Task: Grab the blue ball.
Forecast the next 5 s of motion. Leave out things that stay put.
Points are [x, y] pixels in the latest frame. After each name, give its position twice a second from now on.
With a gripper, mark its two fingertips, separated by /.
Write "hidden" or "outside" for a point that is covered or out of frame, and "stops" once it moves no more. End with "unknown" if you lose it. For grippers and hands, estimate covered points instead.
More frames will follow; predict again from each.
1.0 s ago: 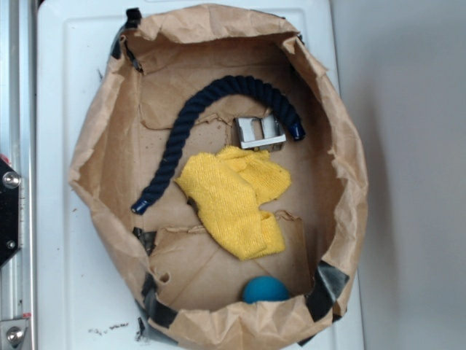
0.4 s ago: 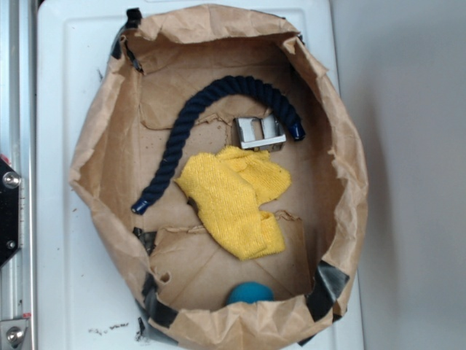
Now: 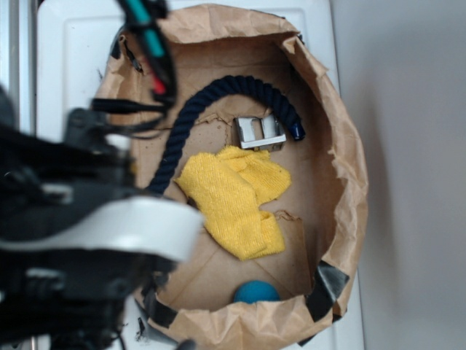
black robot gripper: [95, 270]/[109, 175] [140, 237]/[167, 157] [186, 204]/[226, 139] [225, 248]/[254, 180] [222, 266]/[269, 204] [222, 266]/[269, 204] [224, 268]/[271, 208] [223, 294]/[271, 240] [226, 310]/[273, 262] [230, 309]/[276, 287] [231, 311]/[275, 294]

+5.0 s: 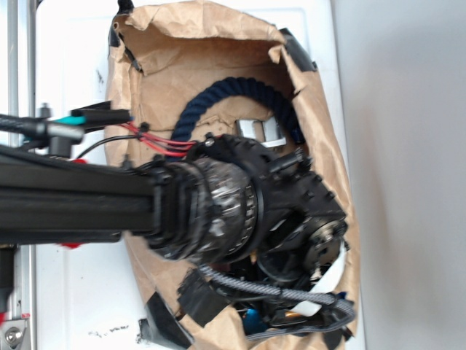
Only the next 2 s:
black robot gripper: [231, 311]/[275, 294] [206, 283]/[244, 259] [200, 268]/[218, 222] [170, 254]/[176, 204] [226, 232]/[229, 181]

